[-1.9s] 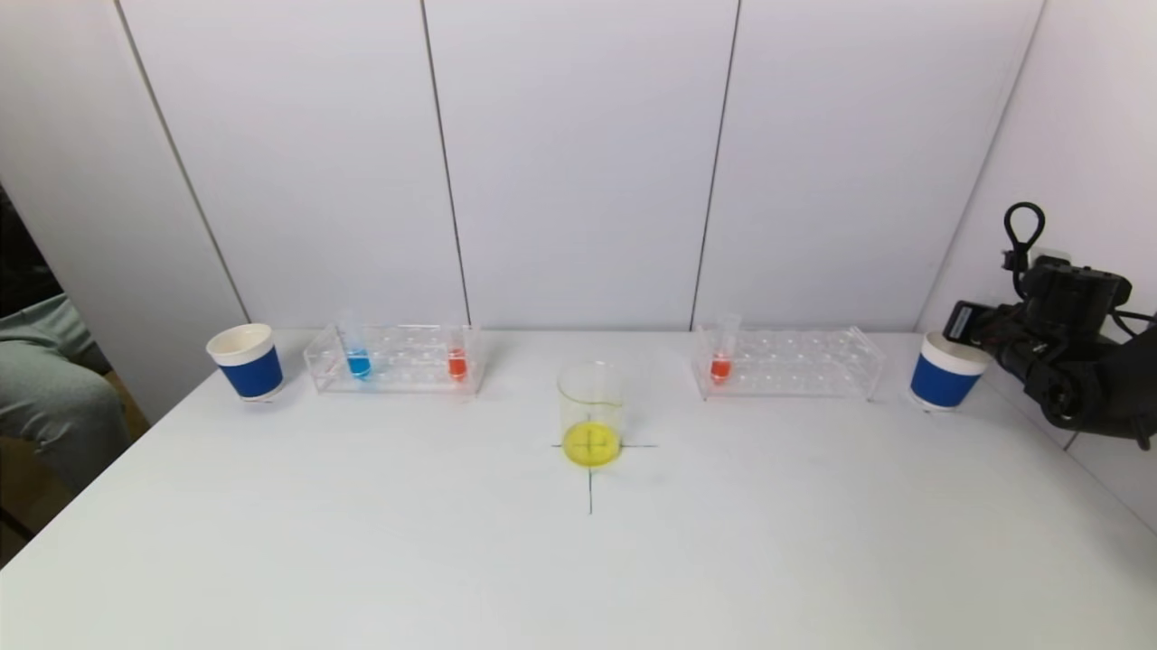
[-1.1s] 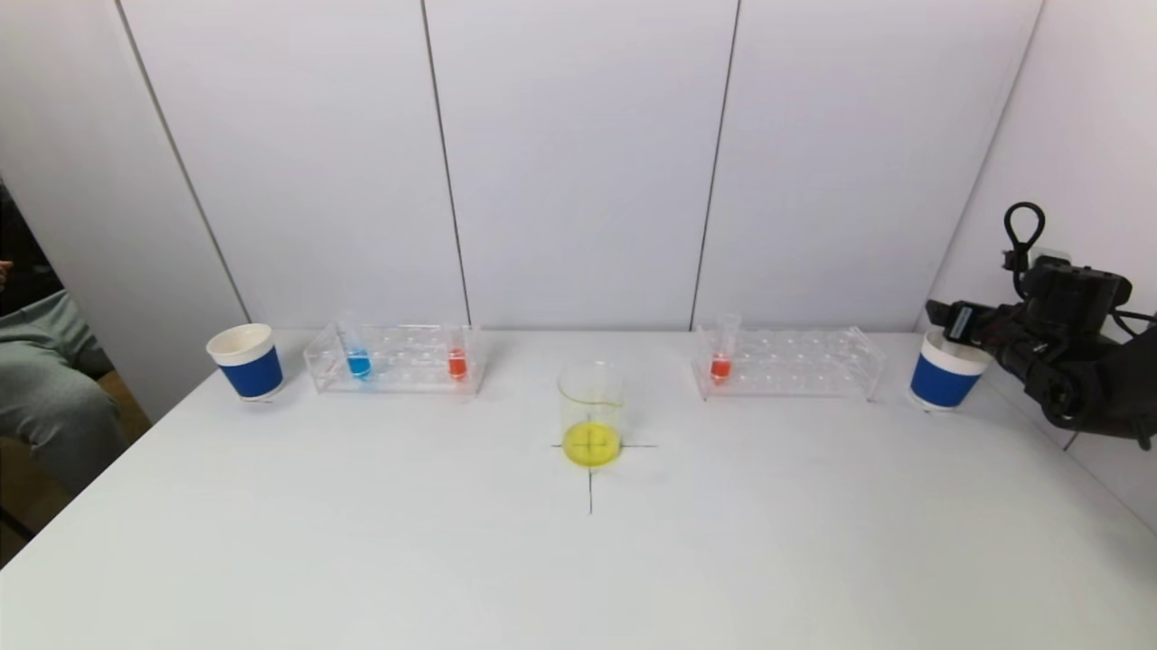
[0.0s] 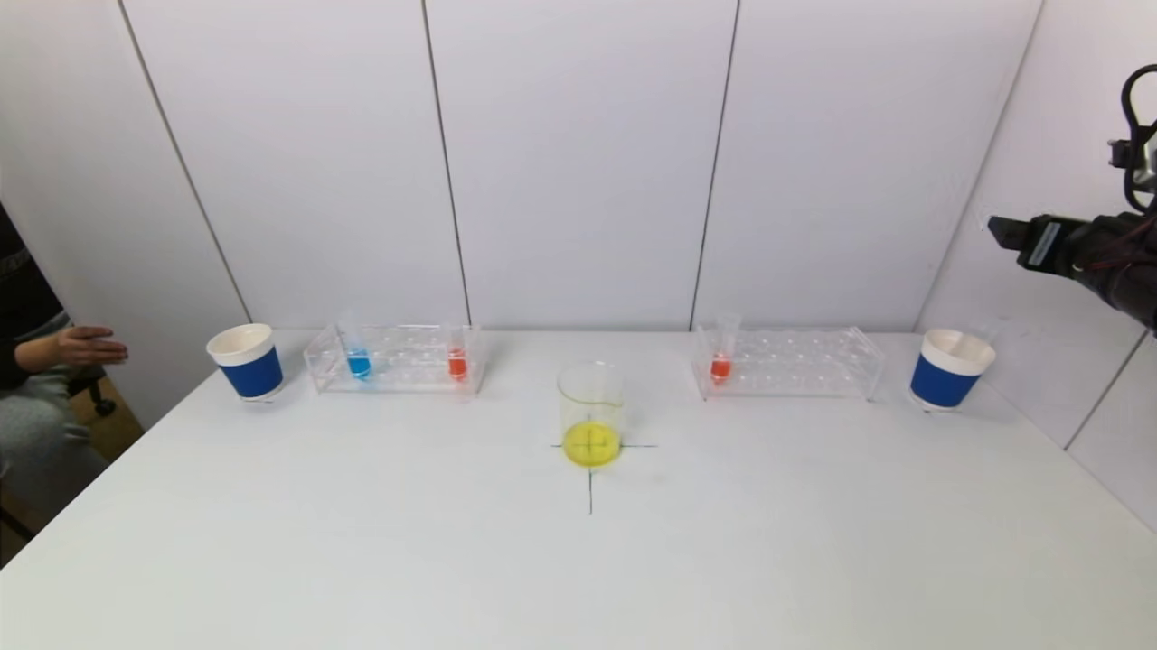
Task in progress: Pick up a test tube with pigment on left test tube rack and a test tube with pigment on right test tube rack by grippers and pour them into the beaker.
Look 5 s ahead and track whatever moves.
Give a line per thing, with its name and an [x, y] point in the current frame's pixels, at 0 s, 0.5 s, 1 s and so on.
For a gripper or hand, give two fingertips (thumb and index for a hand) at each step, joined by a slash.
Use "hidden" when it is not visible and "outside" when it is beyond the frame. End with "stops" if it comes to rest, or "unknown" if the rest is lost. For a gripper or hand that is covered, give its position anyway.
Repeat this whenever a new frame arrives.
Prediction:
person's hand: [110, 330]/[127, 347] [112, 330]/[125, 347] [113, 331]/[127, 347] [114, 332]/[128, 347] [115, 332]/[130, 347] [115, 334]/[129, 349] [113, 336]/[127, 352] [111, 339]/[125, 355] [118, 358]/[131, 377] [103, 387]/[112, 403] [56, 312]/[62, 325]
robot's right gripper: [1006, 214]/[1109, 233] [1117, 196]/outside outside outside outside outside outside outside outside outside outside

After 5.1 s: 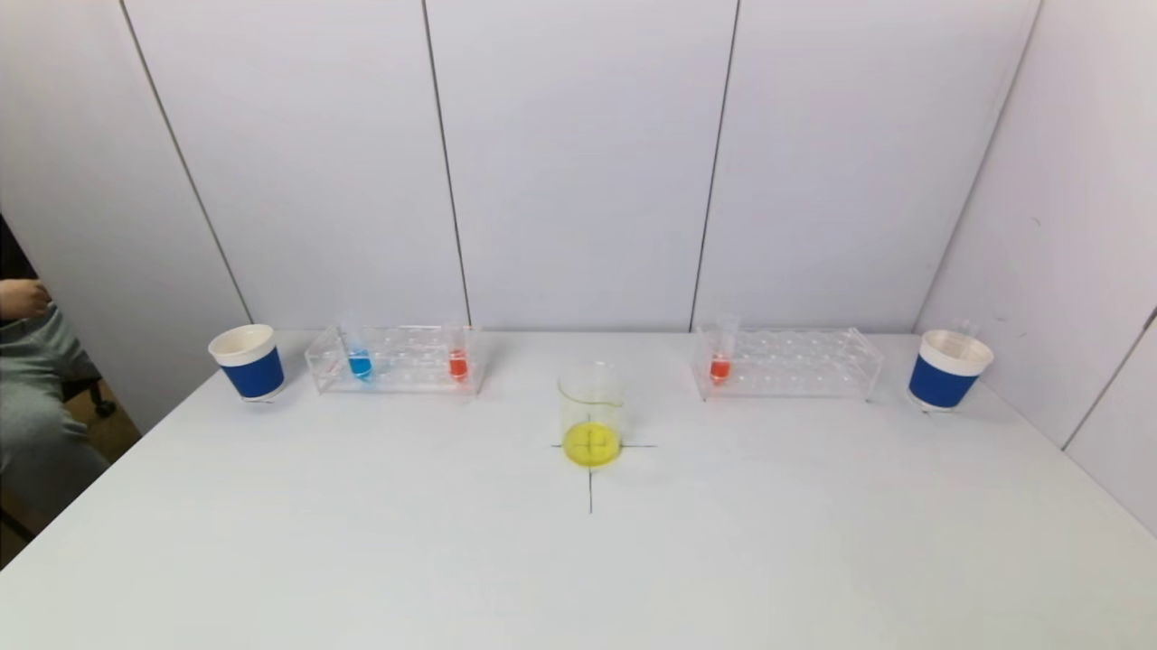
robot's left gripper: outside outside outside outside outside outside/[73, 343] [149, 286]/[253, 299] [270, 287]/[368, 295] [347, 303]/[433, 309] [384, 324]/[461, 330] [395, 329]/[468, 334]

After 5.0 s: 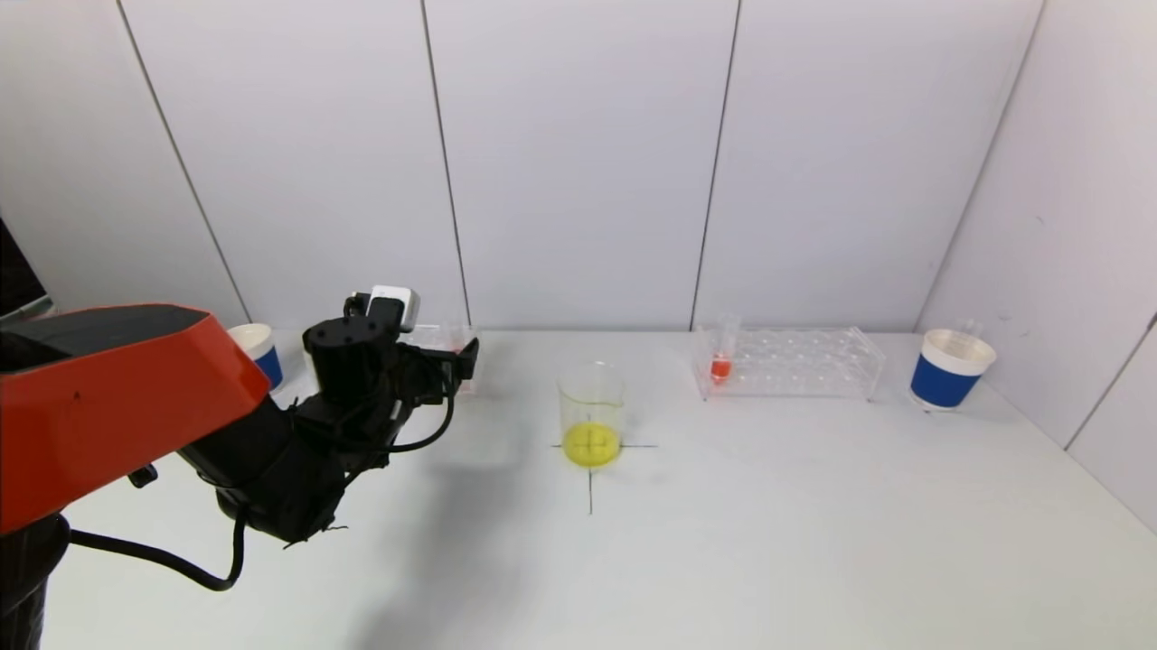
robot's left gripper: [395, 329]/[468, 334] [394, 329]/[467, 331] [399, 331]/[469, 330] [403, 327]/[473, 326] [402, 322]/[471, 321] [407, 318]/[476, 317] [410, 321]/[478, 320] stops

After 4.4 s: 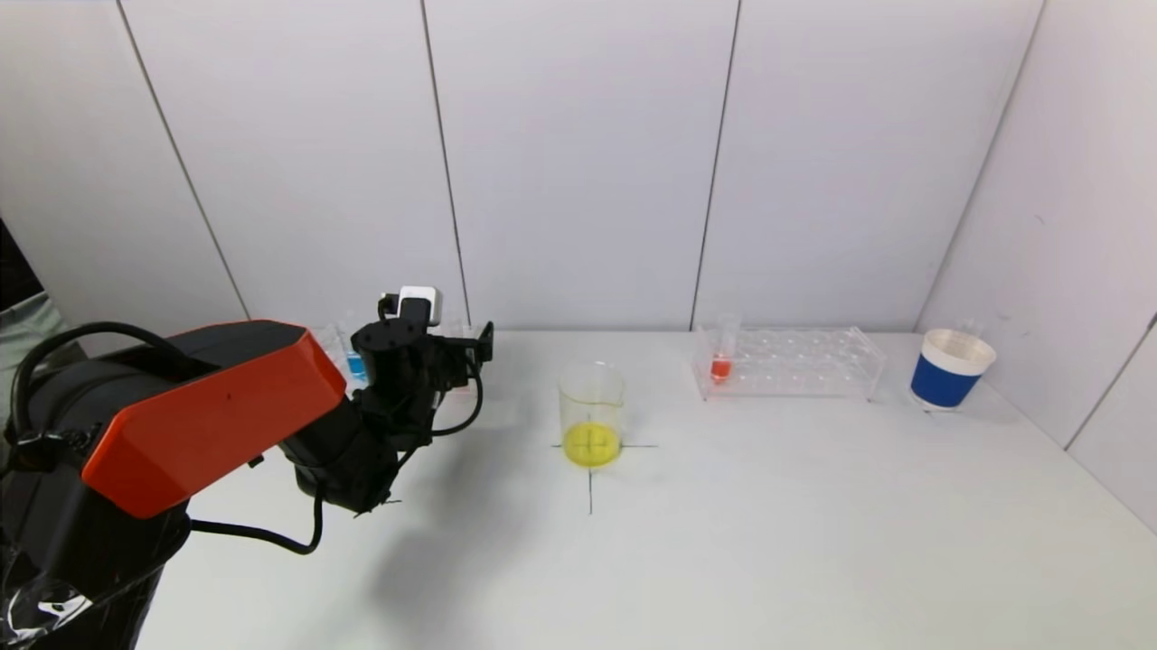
test tube with red pigment: [456, 350] [456, 350] [456, 350] [456, 350] [456, 350] [455, 350] [454, 350] [453, 346] [450, 331] [449, 312] [450, 275]
robot's left gripper: [416, 317]/[484, 317] [417, 319]/[484, 320] [418, 319]/[485, 320] [419, 320]/[485, 321] [420, 321]/[485, 322] [440, 320]/[463, 320] [444, 320]/[459, 320] [443, 319]/[458, 320] [440, 307]/[456, 307] [435, 283]/[451, 283] [427, 248]/[444, 248]

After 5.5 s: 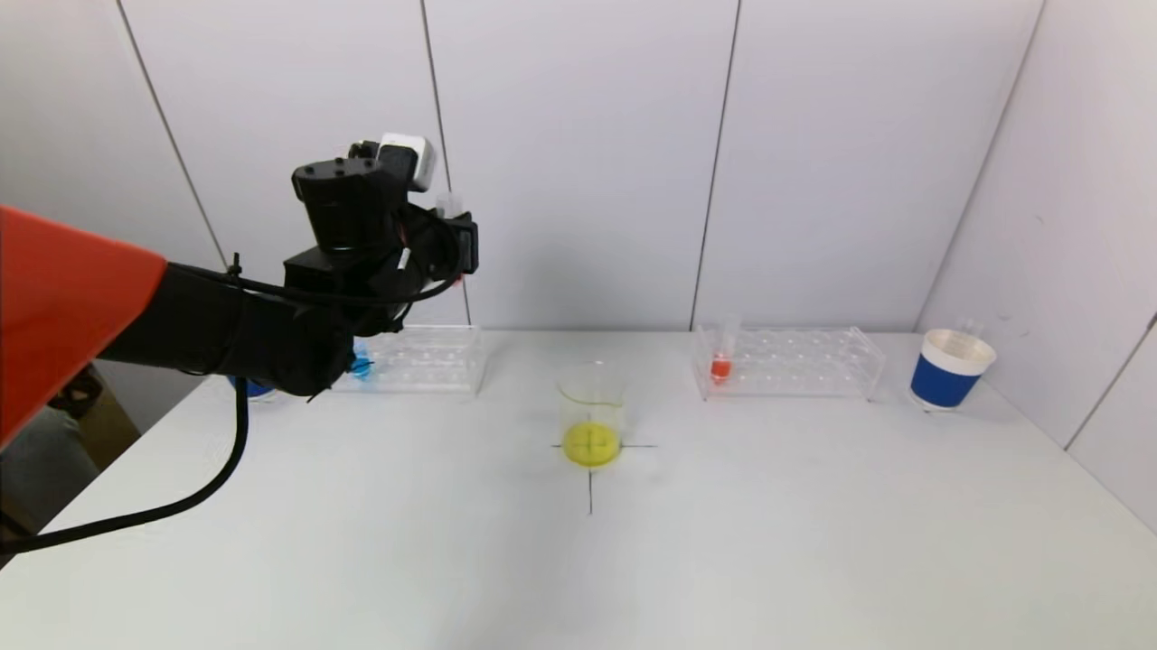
test tube with red pigment: [452, 240] [491, 231] [526, 242] [546, 270] [559, 292] [564, 299] [560, 303] [553, 312] stops
robot's left gripper: [440, 203]/[458, 205] [490, 185]/[508, 192] [538, 201]/[553, 214] [565, 234]/[577, 251] [589, 265]/[597, 285] [595, 269]/[600, 290] [588, 272]/[592, 293] [580, 286]/[585, 307] [571, 296]/[575, 315] stops

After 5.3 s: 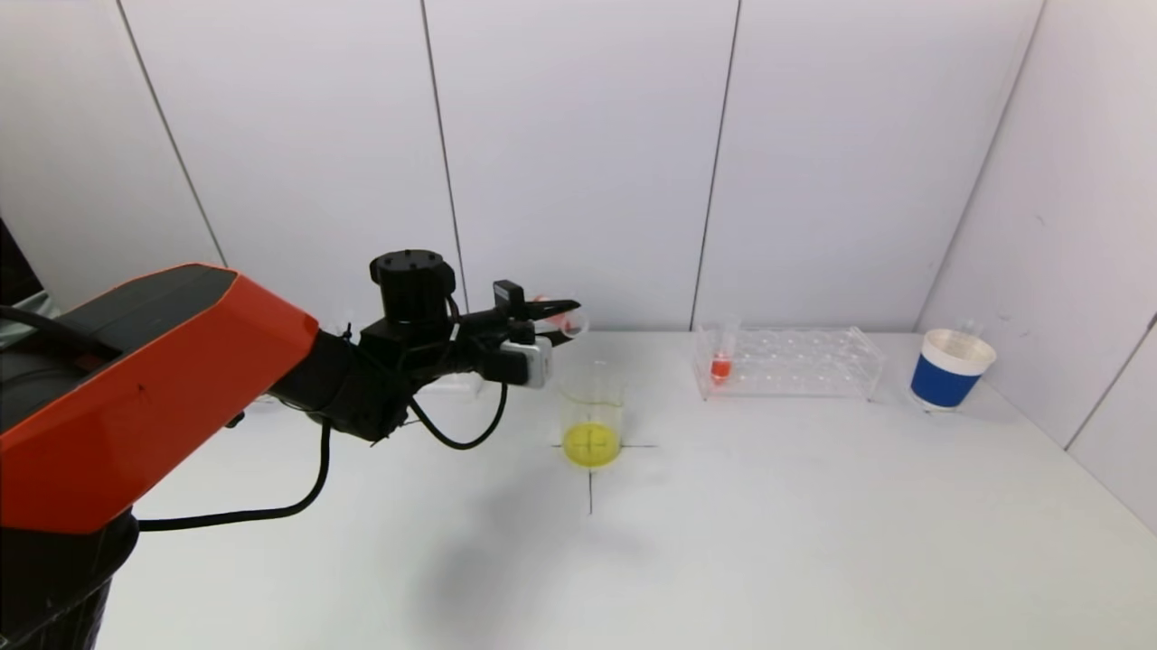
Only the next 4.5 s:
test tube with red pigment: [553, 316] [558, 313] [562, 311] [563, 310] [565, 309] [566, 309] [569, 307] [573, 304] stops

